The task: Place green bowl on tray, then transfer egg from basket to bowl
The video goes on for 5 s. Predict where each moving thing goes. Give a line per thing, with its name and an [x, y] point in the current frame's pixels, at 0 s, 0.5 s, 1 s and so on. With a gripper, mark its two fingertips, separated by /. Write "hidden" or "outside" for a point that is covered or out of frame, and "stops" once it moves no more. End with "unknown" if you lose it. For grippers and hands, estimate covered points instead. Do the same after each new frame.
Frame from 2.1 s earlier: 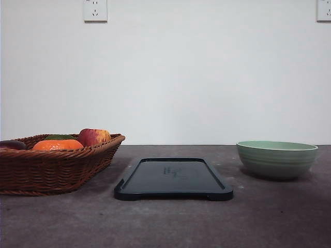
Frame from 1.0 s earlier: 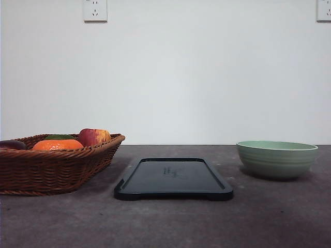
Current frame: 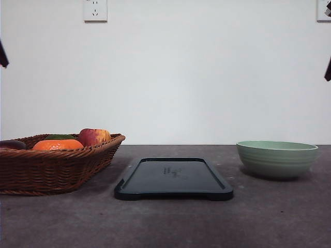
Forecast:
green bowl: [277, 160] [277, 160] [277, 160] [276, 160] [240, 113] [187, 121] [173, 140] [170, 157] stops
robot's left gripper: outside/[7, 64] outside/[6, 64] outside/[6, 64] outside/[6, 65] outside/[6, 65] outside/[6, 64] outside/[6, 65] outside/[6, 64] outside/[6, 64] outside/[4, 66] [3, 85]/[29, 76]
robot's right gripper: [322, 81]/outside [325, 95]/outside [299, 125]/[321, 128] [308, 158]/[308, 158] [277, 114]/[277, 114] [207, 110]/[207, 110] [196, 145]/[196, 145] [186, 137]/[197, 139] [190, 104]/[199, 107] [243, 114]/[255, 118] [265, 94]/[277, 99]

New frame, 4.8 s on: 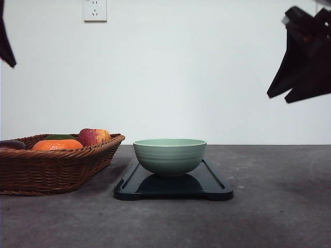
robot's left gripper: outside/[9, 66] [34, 107]/[58, 101] [46, 141]/[71, 135] [52, 148]/[77, 142] [47, 159]/[72, 154] [47, 158]/[71, 154] [45, 168]/[70, 164] [53, 167]/[63, 166] [53, 167]/[63, 166] [58, 134]/[67, 132] [127, 94]/[135, 91]
robot's right gripper: [264, 99]/[276, 103] [265, 94]/[277, 99] [265, 94]/[277, 99] [265, 94]/[277, 98] [265, 94]/[277, 98] [264, 93]/[276, 97] [263, 91]/[275, 95] [263, 91]/[275, 95] [263, 91]/[275, 95] [263, 91]/[275, 95] [262, 88]/[273, 92]

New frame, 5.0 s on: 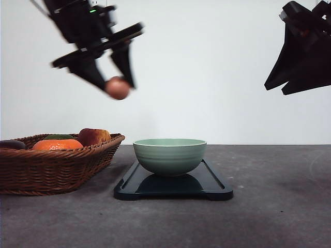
brown egg: [118, 88] [165, 122] [169, 149] [168, 151] hidden hidden hidden hidden hidden hidden hidden
robot's left gripper: [127, 94]/[135, 91] [171, 129]/[179, 127] [177, 155]/[186, 154] [174, 158]/[187, 158] [172, 164]/[185, 164] [169, 158]/[190, 158] [163, 108]/[184, 105] [115, 95]/[137, 89] [22, 103]/[49, 96] [28, 95]/[29, 94] [23, 87]/[24, 87]
robot's right gripper: [262, 88]/[273, 92] [262, 88]/[273, 92] [262, 88]/[273, 92] [262, 88]/[274, 93] [262, 88]/[274, 93] [262, 88]/[274, 93] [262, 89]/[274, 93] [264, 93]/[276, 97] [264, 93]/[276, 97] [271, 97]/[272, 97] [271, 97]/[272, 97]

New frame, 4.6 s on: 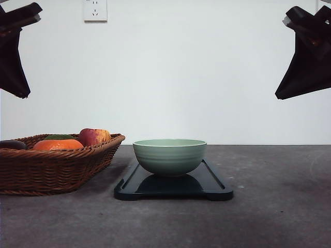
robot's left gripper: [29, 94]/[29, 94] [11, 81]/[12, 81] outside outside stops
robot's right gripper: [271, 97]/[272, 97] [271, 97]/[272, 97] [271, 97]/[272, 97] [270, 96]/[271, 96] [272, 94]/[273, 94] outside outside stops

